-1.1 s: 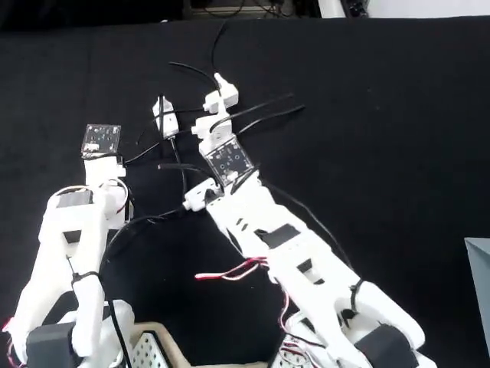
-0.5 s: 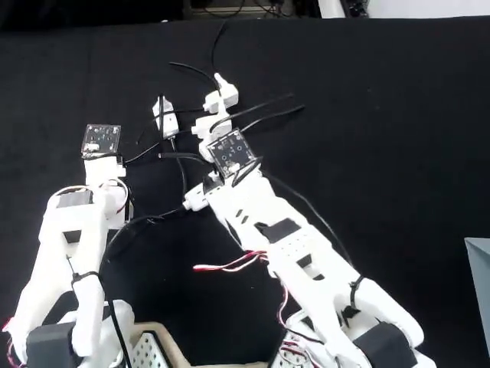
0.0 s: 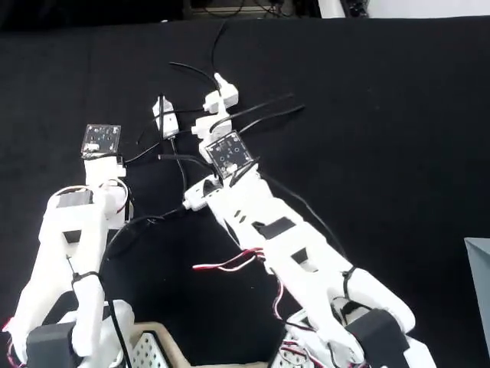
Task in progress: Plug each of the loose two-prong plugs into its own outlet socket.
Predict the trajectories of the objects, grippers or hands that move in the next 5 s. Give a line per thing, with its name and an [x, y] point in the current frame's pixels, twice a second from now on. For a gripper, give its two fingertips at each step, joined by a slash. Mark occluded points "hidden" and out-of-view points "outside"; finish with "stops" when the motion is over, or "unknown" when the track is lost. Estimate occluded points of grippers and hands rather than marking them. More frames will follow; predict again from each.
white outlet socket with plug and black cords: [202, 193] [202, 193] [202, 193] [202, 193] [202, 193] [202, 193] [201, 192] [181, 142] stops
left gripper: [113, 209]/[123, 209] [113, 209]/[123, 209] [113, 209]/[123, 209] [113, 209]/[123, 209] [113, 209]/[123, 209] [113, 209]/[123, 209] [113, 209]/[123, 209] [113, 209]/[123, 209] [113, 209]/[123, 209] [115, 208]/[125, 209] [124, 204]/[134, 205]
right gripper: [206, 182]/[217, 176] [204, 180]/[215, 174] [204, 178]/[215, 172] [205, 180]/[215, 174] [205, 181]/[216, 175] [205, 183]/[216, 176] [204, 182]/[214, 175] [183, 133]/[194, 127] [185, 131]/[197, 124] [197, 133]/[211, 124] [226, 167]/[238, 160]

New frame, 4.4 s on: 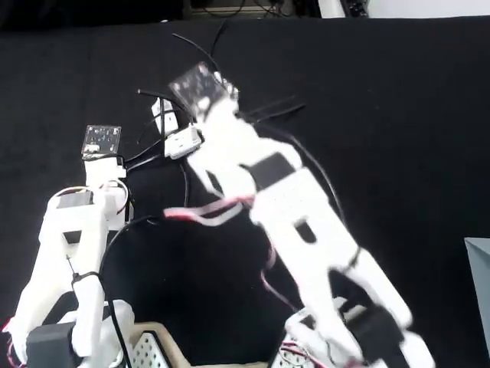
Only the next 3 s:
left gripper: [113, 209]/[123, 209] [122, 205]/[132, 206] [131, 201]/[141, 202] [137, 199]/[146, 201] [136, 234]/[144, 235] [136, 248]/[143, 249] [136, 251]/[143, 252]
right gripper: [191, 127]/[206, 117] [220, 160]/[233, 153] [249, 193]/[260, 190] [257, 209]/[266, 206] [271, 242]/[279, 240] [292, 251]/[300, 250] [301, 252]/[309, 251]

